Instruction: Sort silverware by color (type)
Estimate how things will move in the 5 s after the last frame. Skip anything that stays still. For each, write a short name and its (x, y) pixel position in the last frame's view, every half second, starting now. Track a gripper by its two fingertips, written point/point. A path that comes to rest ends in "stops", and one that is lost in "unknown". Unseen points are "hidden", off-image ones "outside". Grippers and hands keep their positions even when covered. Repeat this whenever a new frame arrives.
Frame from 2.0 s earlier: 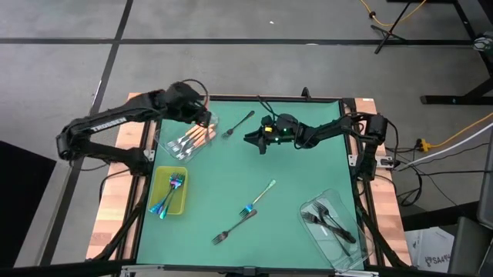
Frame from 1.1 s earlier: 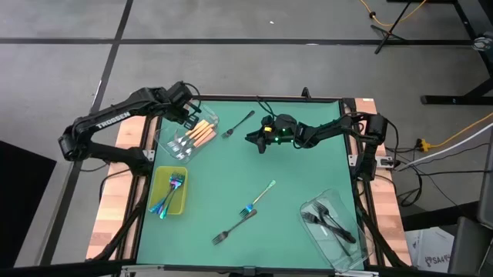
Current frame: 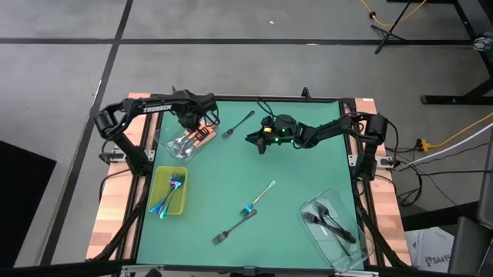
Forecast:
robot's left gripper: (190, 128)/(191, 129) (193, 128)/(194, 129) (195, 127)/(196, 128) (196, 126)/(197, 127) (196, 126)/(198, 128) (196, 124)/(200, 127) (196, 124)/(200, 127) (196, 122)/(199, 126) (212, 111)/(216, 114) (232, 106)/(235, 110) (242, 108)/(244, 111)
robot's right gripper: (246, 139)/(247, 136) (246, 139)/(247, 137) (246, 139)/(247, 137) (246, 139)/(247, 137) (246, 139)/(247, 137) (246, 139)/(247, 137) (246, 139)/(247, 137) (246, 139)/(248, 136) (247, 140)/(248, 137) (246, 147)/(247, 144) (243, 166)/(244, 163)

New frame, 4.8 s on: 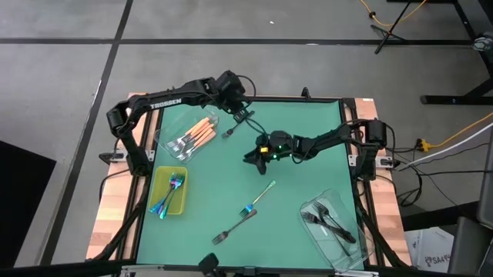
black fork: (238, 125) (238, 125) (238, 125) (238, 125) (238, 125) (238, 125) (237, 125) (240, 126) (248, 129) (256, 132) (269, 142)
robot's left gripper: (240, 104)/(243, 107) (240, 115)/(243, 118) (238, 118)/(241, 122) (237, 123)/(239, 127) (237, 125)/(239, 128) (238, 126)/(239, 127) (238, 126)/(239, 126) (241, 126)/(242, 126) (250, 131)/(250, 132) (255, 133)/(255, 133) (270, 141)/(270, 141)
robot's right gripper: (243, 160)/(244, 157) (243, 166)/(243, 163) (243, 166)/(243, 163) (243, 166)/(244, 163) (243, 166)/(244, 163) (247, 167)/(247, 164) (261, 160)/(261, 155) (277, 147)/(278, 143) (291, 128)/(293, 125) stops

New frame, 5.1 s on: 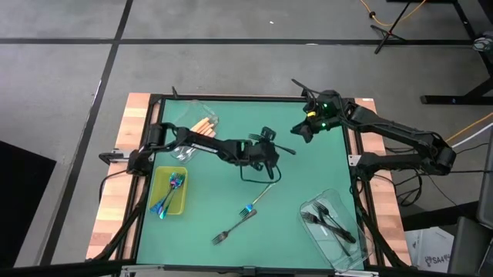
black fork: (271, 144) (275, 147) (279, 153) (280, 156) (280, 157) (280, 157) (280, 156) (282, 154) (290, 164) (302, 182) (314, 200)
robot's left gripper: (273, 143)/(273, 143) (280, 148)/(280, 149) (282, 153)/(282, 153) (283, 159)/(283, 159) (283, 159)/(283, 159) (283, 158)/(283, 159) (284, 159)/(283, 160) (286, 160)/(285, 161) (275, 150)/(275, 151) (263, 154)/(263, 156) (264, 154)/(263, 156)
robot's right gripper: (291, 131)/(293, 129) (289, 152)/(291, 149) (287, 158)/(289, 154) (284, 167)/(286, 163) (285, 165)/(285, 164) (285, 164)/(285, 164) (285, 164)/(285, 164) (286, 162)/(286, 162) (294, 157)/(294, 157) (304, 179)/(304, 179) (318, 205)/(318, 205)

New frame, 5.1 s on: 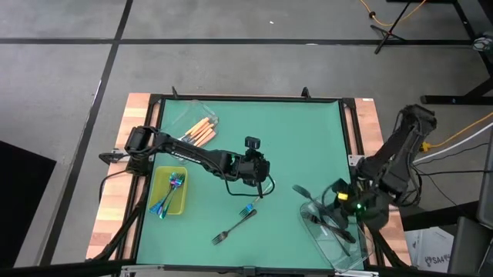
black fork: (317, 204) (331, 219) (334, 223) stops
robot's left gripper: (264, 154)/(263, 156) (264, 154)/(264, 156) (264, 154)/(264, 156) (264, 154)/(264, 156) (264, 154)/(264, 156) (264, 154)/(264, 156) (266, 164)/(266, 166) (266, 174)/(266, 176) (262, 192)/(263, 197) (261, 195)/(262, 201) (260, 191)/(262, 196)
robot's right gripper: (321, 212)/(321, 212) (333, 233)/(333, 233) (335, 237)/(335, 237) (332, 235)/(332, 235) stops

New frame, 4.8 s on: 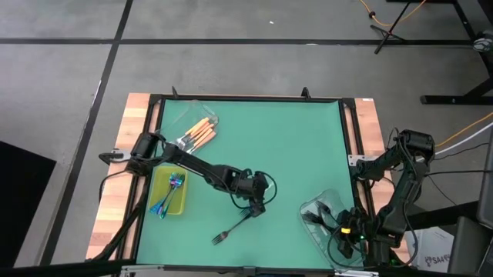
iridescent fork: (257, 199) (257, 199) (257, 199) (263, 205) (263, 205) (263, 204) (261, 201) (263, 201) (263, 198) (267, 182) (266, 175)
robot's left gripper: (263, 194)/(264, 199) (259, 192)/(261, 198) (259, 197)/(260, 202) (259, 202)/(260, 206) (258, 201)/(259, 206) (259, 201)/(259, 206) (259, 202)/(259, 206) (260, 202)/(260, 203) (260, 199)/(260, 199) (264, 182)/(264, 183) (264, 173)/(264, 174)
robot's right gripper: (331, 234)/(332, 232) (331, 234)/(332, 232) (331, 234)/(332, 232) (331, 233)/(332, 231) (331, 234)/(332, 231) (331, 234)/(332, 231) (331, 234)/(332, 231) (331, 234)/(333, 231) (338, 240)/(339, 237) (332, 214)/(334, 211) (312, 190)/(314, 186)

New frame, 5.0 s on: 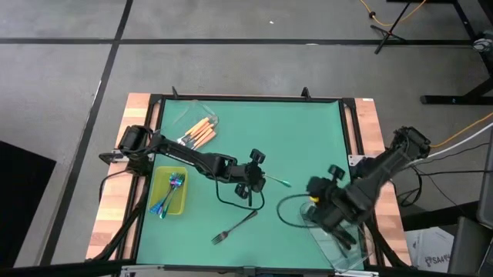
iridescent fork: (266, 175) (267, 176) (265, 169) (264, 167) (265, 167) (265, 166) (265, 168) (266, 165) (266, 165) (266, 165) (266, 160)
robot's left gripper: (264, 173)/(264, 174) (264, 174)/(264, 175) (264, 167)/(264, 168) (269, 162)/(269, 163) (272, 169)/(271, 170) (271, 165)/(271, 166) (272, 170)/(272, 171) (271, 167)/(271, 167) stops
robot's right gripper: (312, 190)/(314, 186) (288, 182)/(288, 179) (278, 172)/(279, 169) (278, 172)/(279, 169) (275, 168)/(275, 165) (279, 169)/(280, 166) (277, 169)/(277, 166) (278, 172)/(279, 169) (281, 174)/(282, 171) (280, 169)/(281, 169) (280, 164)/(280, 164)

